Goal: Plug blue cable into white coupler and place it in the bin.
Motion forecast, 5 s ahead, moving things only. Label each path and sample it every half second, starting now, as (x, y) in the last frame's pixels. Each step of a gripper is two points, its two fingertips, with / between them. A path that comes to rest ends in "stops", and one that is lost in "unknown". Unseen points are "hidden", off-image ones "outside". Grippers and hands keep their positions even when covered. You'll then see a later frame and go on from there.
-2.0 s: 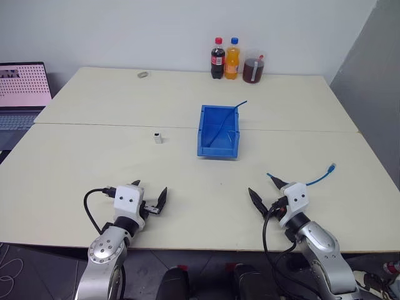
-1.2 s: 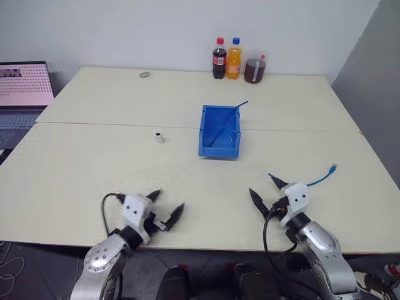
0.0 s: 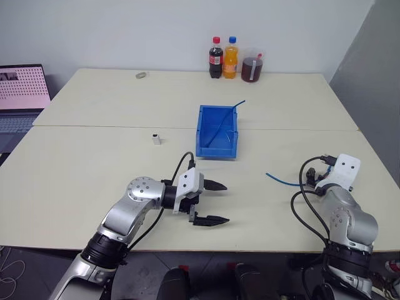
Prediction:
blue ethernet cable: (303, 183) (306, 188) (292, 190) (270, 190) (247, 190) (244, 190) (244, 190) (244, 190) (255, 183) (275, 151) (277, 152)
left gripper: (227, 189)/(230, 220) (227, 186)/(231, 217) (214, 184)/(219, 213) (193, 189)/(198, 216) (172, 194)/(177, 220) (184, 188)/(190, 213) (198, 186)/(204, 206) (204, 195)/(206, 200) (207, 183)/(208, 187) (215, 166)/(217, 170) (216, 167)/(218, 172)
right gripper: (311, 168)/(338, 173) (321, 169)/(329, 170) (298, 175)/(301, 173) (260, 182)/(261, 178) (223, 190)/(221, 182) (230, 204)/(226, 179) (231, 210)/(235, 181) (229, 205)/(236, 177) (228, 208)/(237, 181) (222, 192)/(233, 172) (218, 171)/(225, 155)

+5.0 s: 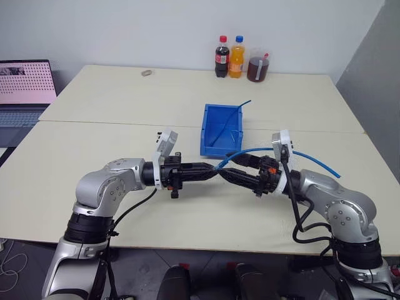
blue ethernet cable: (277, 152) (277, 151) (278, 152) (278, 153) (279, 155) (280, 154) (280, 154) (281, 154) (281, 159) (280, 165) (256, 169)
white coupler: (162, 137) (162, 137) (162, 137) (162, 137) (162, 137) (162, 137) (162, 137) (161, 138) (176, 159) (196, 183) (204, 193)
left gripper: (216, 167)/(218, 172) (216, 171)/(218, 176) (194, 164)/(204, 173) (167, 156)/(186, 168) (148, 145)/(172, 154) (152, 138)/(174, 141) (157, 137)/(168, 138) (159, 138)/(168, 140) (176, 157)/(184, 162) (197, 180)/(202, 190) (206, 189)/(209, 201)
right gripper: (217, 171)/(226, 154) (219, 168)/(223, 163) (221, 170)/(224, 165) (223, 171)/(226, 165) (225, 172)/(227, 166) (225, 170)/(228, 165) (226, 170)/(229, 164) (228, 169)/(230, 163) (227, 174)/(230, 168) (224, 181)/(226, 175) (208, 189)/(210, 183)

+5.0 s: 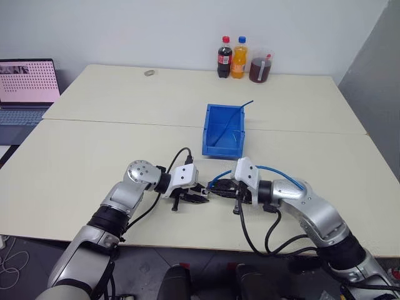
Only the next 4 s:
blue ethernet cable: (256, 169) (249, 171) (248, 169) (241, 168) (246, 161) (257, 150) (271, 121) (248, 100) (230, 101)
white coupler: (204, 193) (204, 193) (205, 193) (203, 195) (206, 189) (210, 178) (217, 149) (220, 136) (227, 136)
left gripper: (206, 189)/(209, 201) (206, 189)/(209, 201) (207, 190)/(210, 201) (206, 192)/(209, 203) (202, 183)/(207, 198) (195, 168)/(203, 189) (189, 148)/(202, 171) (189, 131)/(206, 152) (158, 132)/(179, 149)
right gripper: (208, 189)/(210, 183) (205, 191)/(208, 184) (204, 191)/(207, 185) (203, 193)/(205, 187) (206, 185)/(209, 179) (212, 173)/(215, 167) (223, 142)/(226, 136) (236, 133)/(244, 121) (249, 154)/(262, 137)

